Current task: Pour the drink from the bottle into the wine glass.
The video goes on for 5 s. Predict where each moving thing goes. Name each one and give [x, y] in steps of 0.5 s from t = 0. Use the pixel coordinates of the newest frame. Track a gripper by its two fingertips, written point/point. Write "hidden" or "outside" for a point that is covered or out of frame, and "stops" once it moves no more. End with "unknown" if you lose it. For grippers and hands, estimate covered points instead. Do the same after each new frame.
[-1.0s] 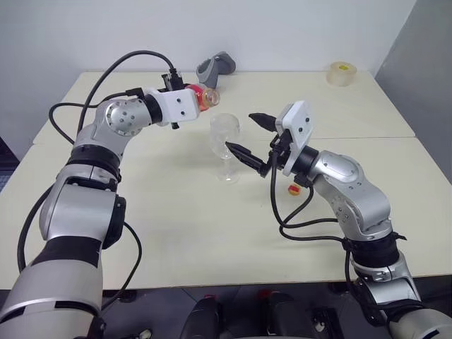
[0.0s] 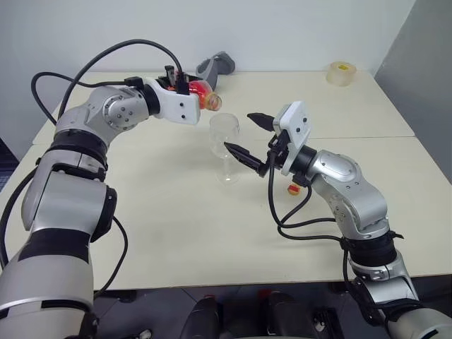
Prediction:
clear plastic bottle of red drink: [189, 90] [187, 89] [186, 86] [184, 84] [183, 82] [183, 80] [182, 80] [182, 78] [174, 73] [119, 100] [116, 132]
left gripper: [202, 79]/[193, 102] [201, 78]/[191, 100] [199, 75]/[189, 98] [197, 74]/[186, 96] [196, 72]/[185, 94] [195, 70]/[184, 92] [195, 69]/[184, 91] [192, 68]/[185, 89] [168, 63]/[183, 80] [109, 97]/[133, 99] [106, 125]/[130, 126]
right gripper: [247, 115]/[224, 143] [246, 114]/[223, 142] [246, 114]/[223, 142] [246, 114]/[224, 142] [246, 114]/[224, 142] [246, 114]/[224, 142] [246, 115]/[223, 143] [244, 117]/[222, 145] [244, 123]/[223, 153] [237, 156]/[223, 194] [239, 150]/[221, 187]

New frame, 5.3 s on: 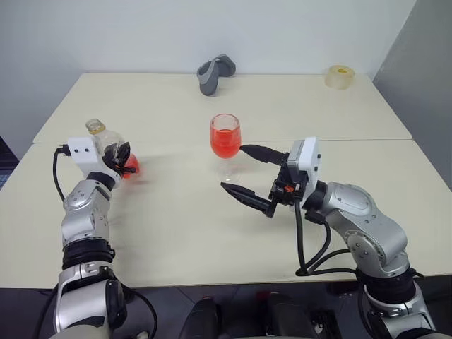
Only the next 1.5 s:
clear plastic bottle of red drink: [115, 150] [126, 152] stops
left gripper: [104, 143]/[129, 143] [115, 144]/[140, 144] [111, 154]/[143, 156] [107, 172]/[138, 175]
right gripper: [239, 147]/[220, 183] [242, 141]/[222, 175] [250, 145]/[229, 177] [261, 155]/[241, 185]

